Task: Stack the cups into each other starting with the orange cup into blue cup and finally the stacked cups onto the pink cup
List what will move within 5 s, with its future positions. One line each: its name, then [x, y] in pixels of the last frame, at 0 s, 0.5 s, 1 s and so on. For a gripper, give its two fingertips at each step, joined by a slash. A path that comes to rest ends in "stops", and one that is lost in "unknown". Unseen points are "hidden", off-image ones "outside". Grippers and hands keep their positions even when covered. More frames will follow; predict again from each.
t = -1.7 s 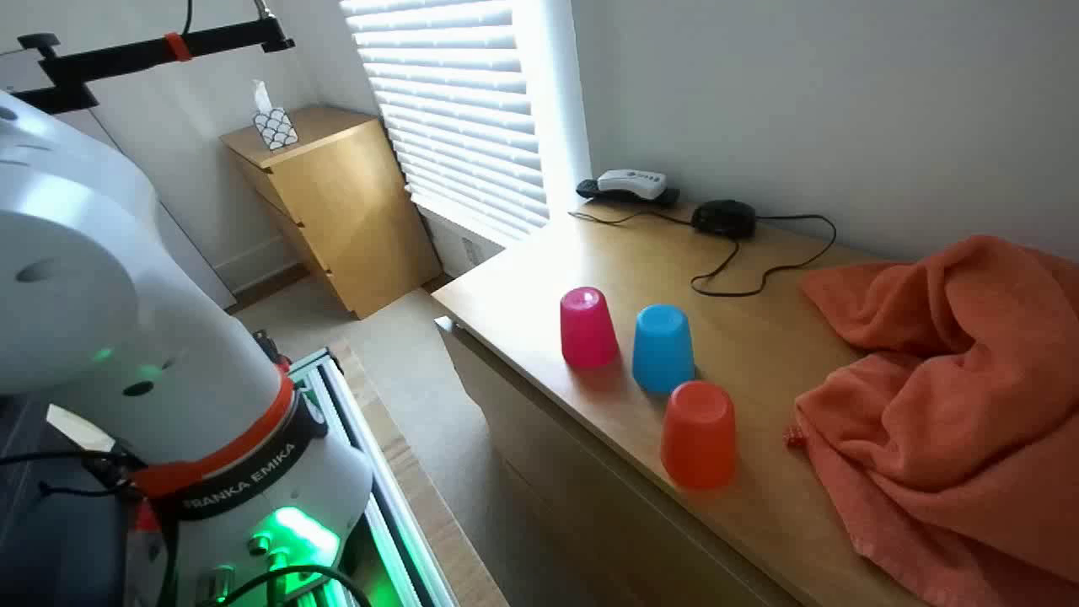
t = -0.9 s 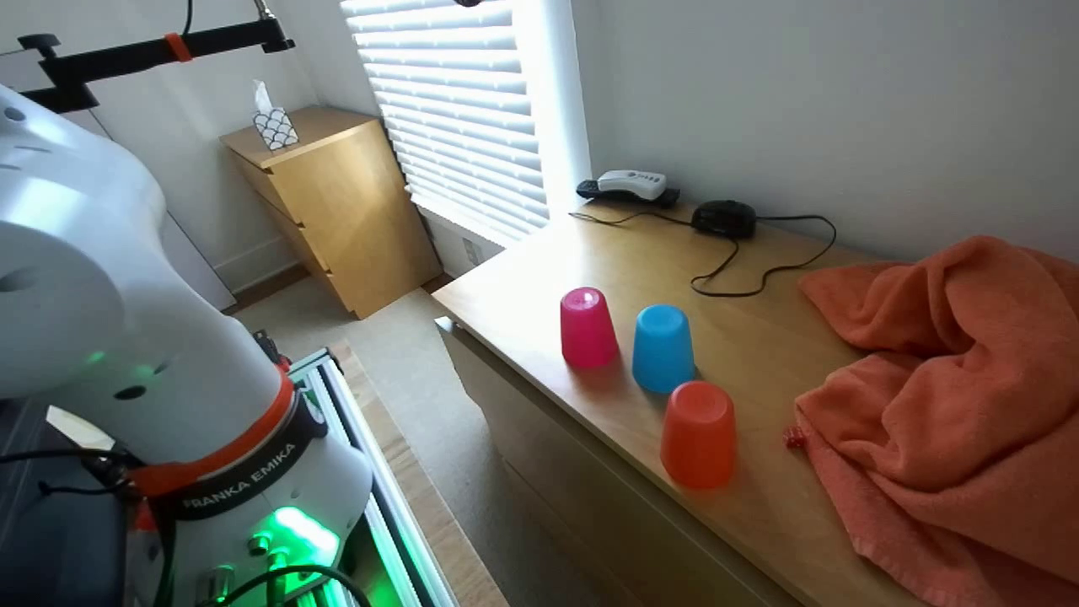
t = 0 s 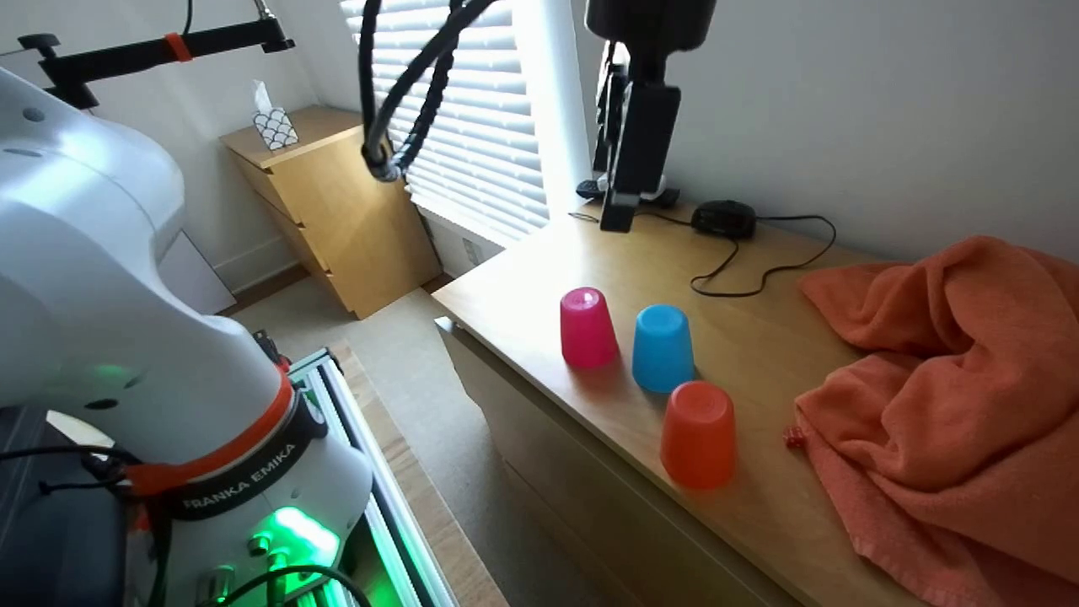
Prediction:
orange cup: [698, 435] [698, 435] [698, 435] [698, 435] [698, 435] [701, 436] [704, 436] [705, 433] [688, 372] [672, 311] [661, 273]
gripper: [617, 226]/[605, 172] [613, 253]/[608, 192] [642, 332]/[640, 265] [662, 396]/[665, 323] [664, 427]/[676, 349] [678, 437]/[692, 359] [690, 434]/[699, 382] [696, 436]/[703, 383] [676, 369]/[677, 316] [661, 267]/[652, 226] [663, 262]/[648, 226]

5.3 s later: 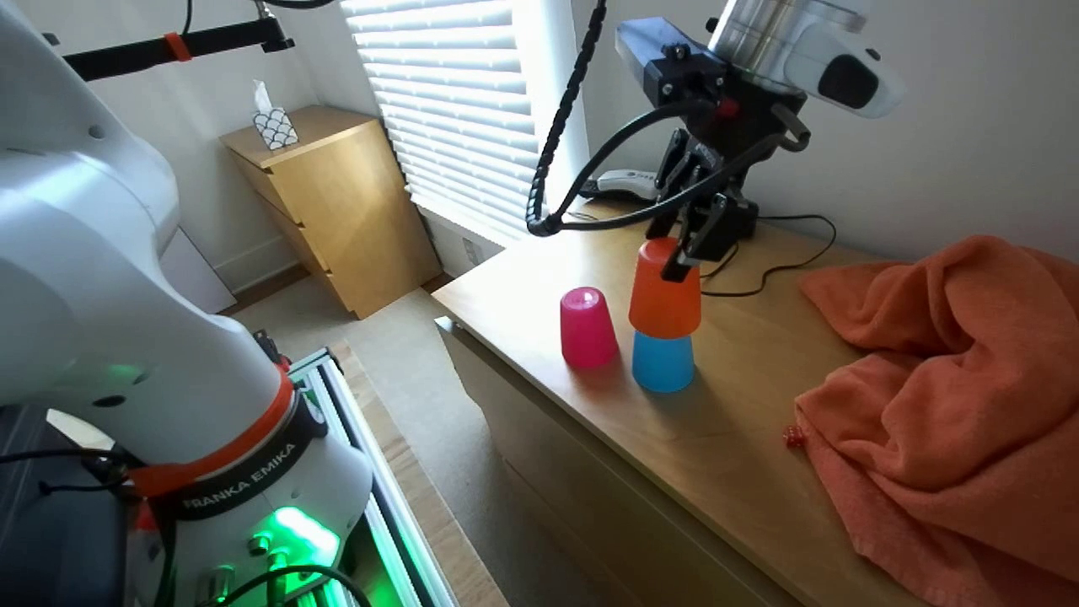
orange cup: [666, 288] [663, 310] [668, 341] [671, 336] [671, 321] [644, 258] [598, 241] [581, 257] [596, 282] [631, 292] [650, 304]
blue cup: [663, 349] [661, 354] [668, 359] [670, 349] [669, 334] [644, 271] [597, 255] [581, 270] [596, 294] [633, 304] [651, 315]
pink cup: [587, 327] [587, 327] [587, 327] [587, 327] [587, 327] [587, 327] [587, 327] [587, 327] [597, 327] [633, 326] [651, 328]
gripper: [670, 280]/[654, 244] [668, 304]/[652, 268] [673, 339]/[657, 303] [679, 340]/[662, 304] [679, 321]/[660, 286] [652, 247]/[630, 215] [604, 227]/[582, 197] [590, 247]/[569, 217] [604, 271]/[582, 243] [640, 285]/[618, 257] [655, 300]/[634, 271]

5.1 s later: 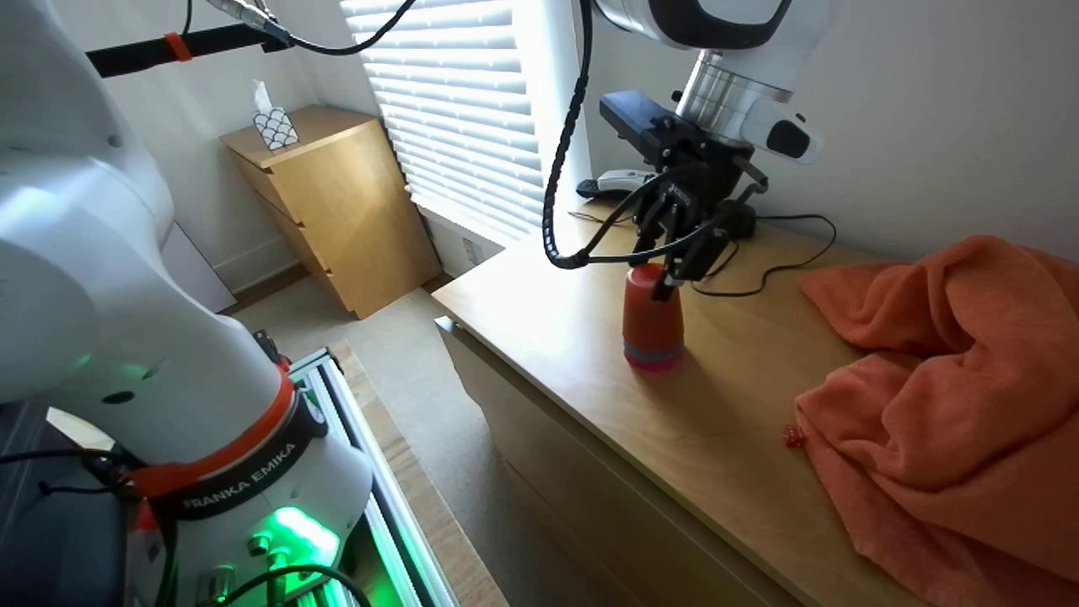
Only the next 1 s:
gripper: [657, 300]/[636, 271] [672, 295]/[645, 254] [694, 211]/[666, 172]

